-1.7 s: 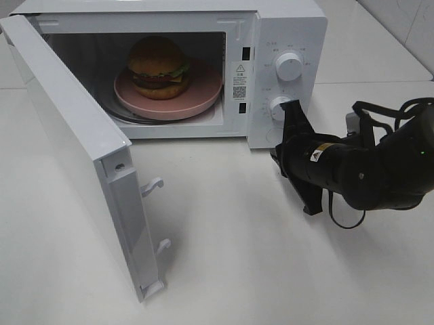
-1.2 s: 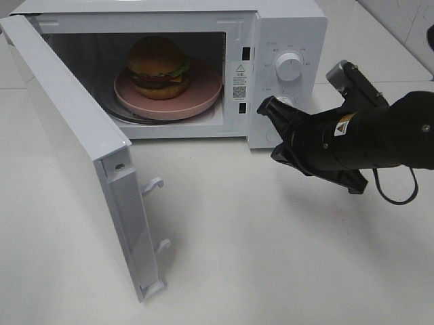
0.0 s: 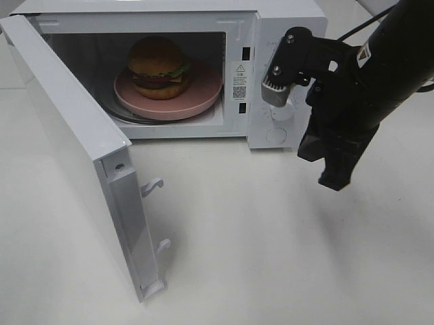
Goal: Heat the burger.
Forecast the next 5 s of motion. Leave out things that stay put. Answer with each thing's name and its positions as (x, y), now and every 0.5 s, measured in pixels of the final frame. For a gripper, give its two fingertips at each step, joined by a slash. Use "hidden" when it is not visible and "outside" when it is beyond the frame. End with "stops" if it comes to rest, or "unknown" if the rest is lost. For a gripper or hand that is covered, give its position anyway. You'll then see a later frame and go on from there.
pink plate: (168, 89) (168, 89) (168, 89) (168, 89) (168, 89) (168, 89) (168, 89) (168, 89) (168, 88) (168, 93) (167, 98)
right gripper: (299, 153)/(307, 159) (297, 155)/(304, 159) (295, 158)/(300, 160) (252, 145)/(259, 148) (214, 136)/(222, 140) (196, 130)/(200, 139) (187, 118)/(191, 133) (186, 113)/(189, 125) (186, 110)/(188, 117) (185, 115)/(187, 122) (184, 121)/(186, 128)

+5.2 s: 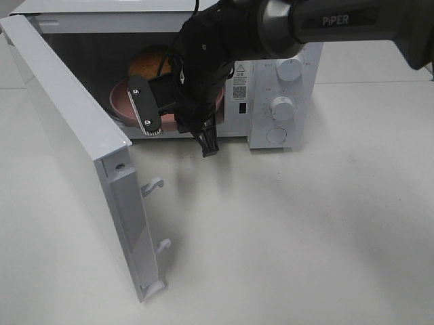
burger: (159, 78) (150, 83) (150, 82) (169, 86) (187, 90) (206, 94) (273, 99) (339, 103) (398, 106) (427, 107) hidden
pink plate: (167, 102) (158, 108) (158, 110) (176, 115) (193, 119) (211, 123) (275, 133) (339, 143) (397, 148) (427, 147) (433, 152)
right gripper: (184, 124)/(186, 131) (191, 127)/(192, 134) (202, 127)/(203, 135) (224, 130)/(226, 139) (247, 133)/(248, 144) (269, 137)/(271, 148) (329, 163)/(332, 177) (388, 189)/(393, 205) outside outside outside

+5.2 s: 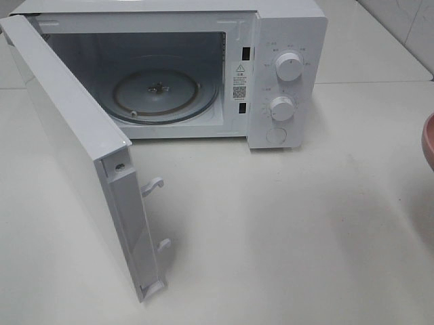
right gripper: outside outside outside (433, 179)/(433, 190) (433, 184)/(433, 194) (433, 188)/(433, 198) (433, 200)/(433, 210) (433, 219)/(433, 229) (433, 228)/(433, 238) (433, 231)/(433, 241) (433, 233)/(433, 243)

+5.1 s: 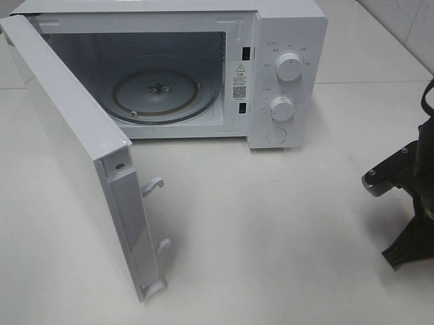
right gripper: (433, 234)/(433, 244) (433, 231)/(433, 246) (433, 222)/(429, 248) (418, 196)/(410, 213) outside outside outside outside outside outside outside

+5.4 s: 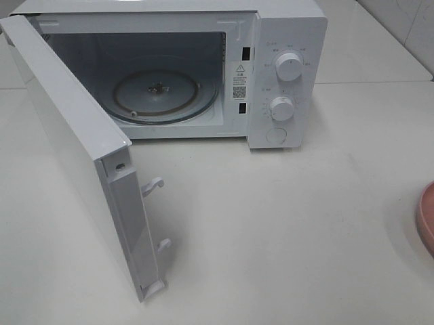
white microwave door: (83, 148) (83, 148) (83, 148) (83, 148) (83, 148) (83, 148) (83, 148) (83, 148) (90, 141) (125, 107) (140, 89)
left gripper: outside outside outside outside outside outside outside outside (21, 85)/(22, 93) (62, 84)/(63, 93) (95, 78)/(96, 87)

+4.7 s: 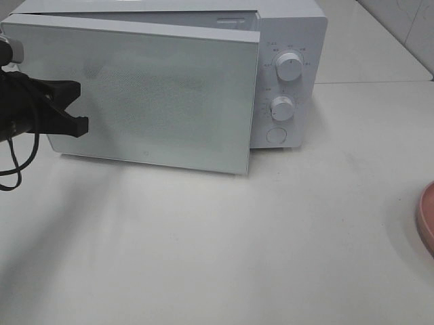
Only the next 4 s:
white microwave door: (139, 94) (140, 88) (140, 86) stops
left gripper: (79, 84)/(80, 93) (105, 78)/(106, 86) (135, 81)/(135, 90) (174, 84)/(174, 92) (206, 77)/(205, 85) (228, 79)/(228, 87) (242, 110)/(245, 119) (208, 160)/(211, 169) (135, 145)/(138, 155)

